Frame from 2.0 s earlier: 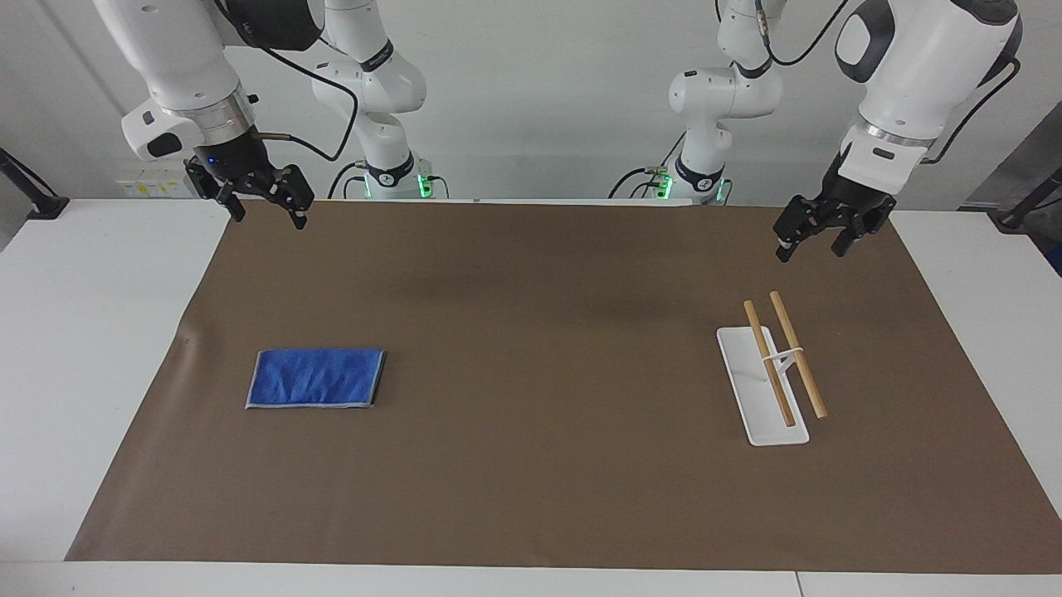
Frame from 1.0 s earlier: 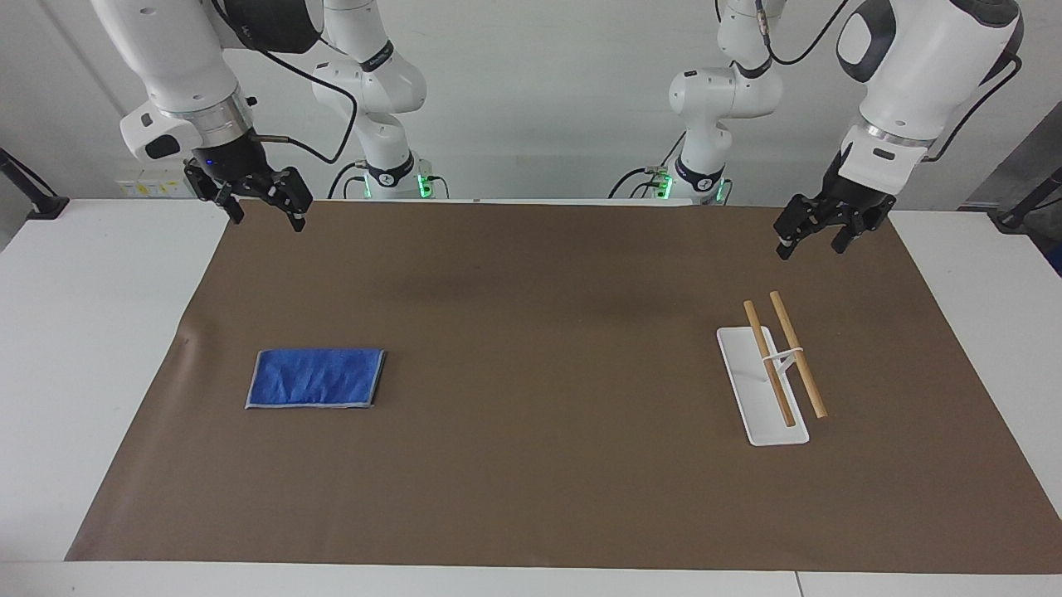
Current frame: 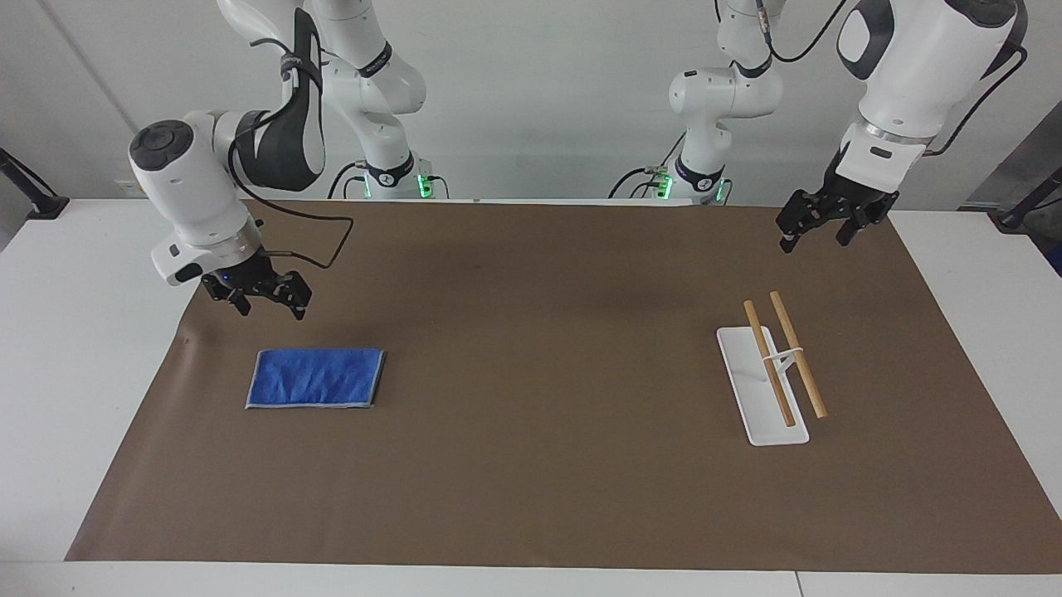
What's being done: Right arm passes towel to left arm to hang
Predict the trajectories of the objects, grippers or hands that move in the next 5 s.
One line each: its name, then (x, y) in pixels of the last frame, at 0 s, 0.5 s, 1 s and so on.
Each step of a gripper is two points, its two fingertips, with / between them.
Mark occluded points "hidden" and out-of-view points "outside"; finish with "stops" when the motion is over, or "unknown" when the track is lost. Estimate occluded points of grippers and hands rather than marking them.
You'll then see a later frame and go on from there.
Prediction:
blue towel: (315, 378) (315, 378) (315, 378) (315, 378) (314, 379) (311, 381) (302, 388) (333, 377) (403, 353) (462, 312) (515, 276)
robot's left gripper: (788, 248)/(840, 241) (787, 249)/(839, 241) (786, 249)/(838, 242) (779, 251)/(830, 244) (776, 260)/(827, 253) (775, 260)/(826, 253) (772, 260)/(822, 254) (769, 266)/(811, 259) (764, 295)/(781, 281) (707, 299)/(704, 280) (649, 296)/(634, 269)
robot's right gripper: (249, 312)/(300, 315) (248, 352)/(297, 355) (268, 370)/(314, 372) (272, 376)/(317, 375) (278, 380)/(312, 378) (291, 381)/(298, 381) (277, 380)/(285, 379) (314, 362)/(323, 361) (388, 342)/(395, 340) (448, 297)/(454, 295) (507, 267)/(511, 265)

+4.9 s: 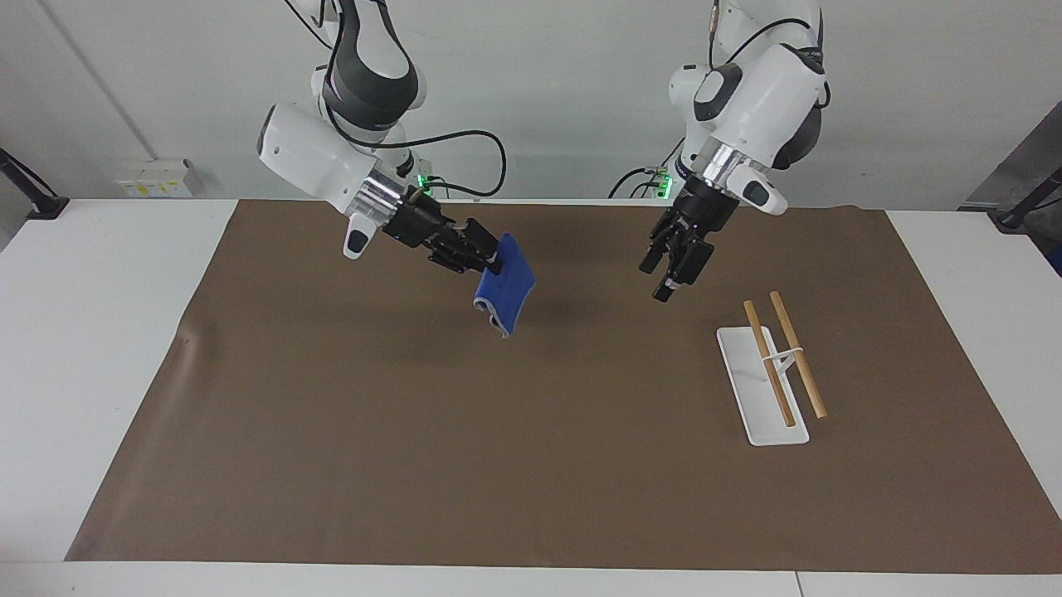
blue towel: (506, 282) (540, 258) (548, 246) (560, 239) (554, 248) (552, 253) (564, 246) (569, 242) (571, 244) (575, 249) (578, 251)
robot's left gripper: (661, 298)/(647, 273) (613, 281)/(598, 252) (592, 272)/(577, 242) (588, 274)/(573, 242) (644, 293)/(623, 257) (643, 284)/(624, 247) (616, 271)/(595, 233) (618, 271)/(591, 233) (623, 272)/(592, 235) (632, 280)/(595, 245) (647, 291)/(609, 257)
robot's right gripper: (497, 273)/(502, 271) (537, 248)/(541, 247) (552, 239)/(556, 238) (562, 236)/(566, 235) (551, 245)/(555, 244) (549, 246)/(552, 245) (566, 237)/(570, 237) stops

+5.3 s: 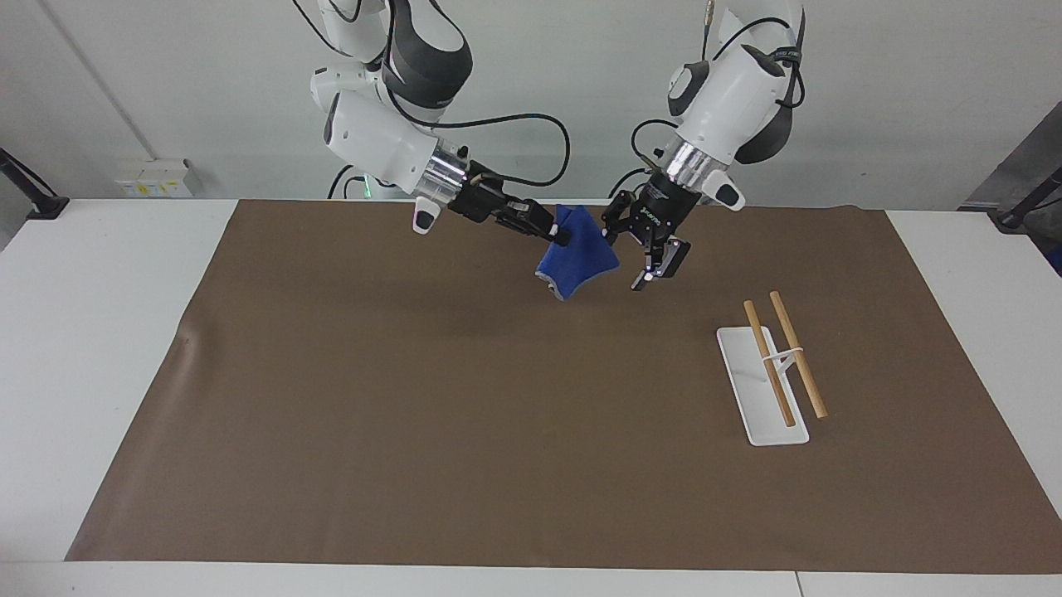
blue towel: (576, 252) (574, 252) (577, 256) (577, 260) (577, 279) (603, 292) (641, 303) (671, 310) (691, 319) (714, 330) (734, 336)
robot's left gripper: (635, 288)/(603, 254) (610, 280)/(587, 249) (600, 274)/(594, 266) (597, 271)/(596, 270) (590, 268)/(590, 267) (613, 278)/(614, 278) (659, 295)/(660, 295) (688, 306)/(689, 306) (702, 316)/(703, 316) (727, 332)/(728, 332) (750, 339)/(751, 339)
robot's right gripper: (563, 239)/(568, 239) (563, 239)/(568, 239) (563, 239)/(568, 239) (559, 239)/(568, 238) (524, 239)/(550, 235) (410, 240)/(450, 242) (337, 242)/(384, 249) (311, 239)/(361, 248) (279, 223)/(335, 233) (263, 220)/(319, 231) (250, 219)/(306, 231)

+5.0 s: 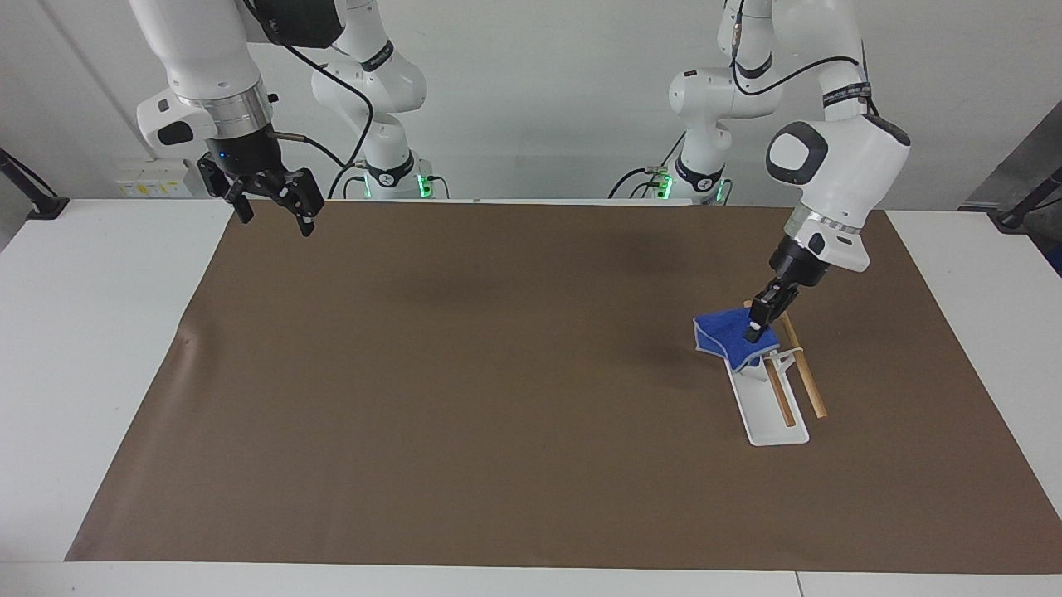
blue towel: (735, 337) (775, 352) (803, 361) (816, 364) (823, 365) (811, 368) (791, 371) (789, 372) (784, 377) stops
robot's left gripper: (751, 340)/(751, 339) (802, 350)/(802, 350) (846, 355)/(846, 355) (863, 360)/(863, 360) (869, 362)/(869, 361) (863, 360)/(863, 360) (824, 360)/(824, 360) (820, 360)/(823, 358) (822, 354)/(836, 347) (877, 313)/(901, 308) (895, 255)/(923, 251)

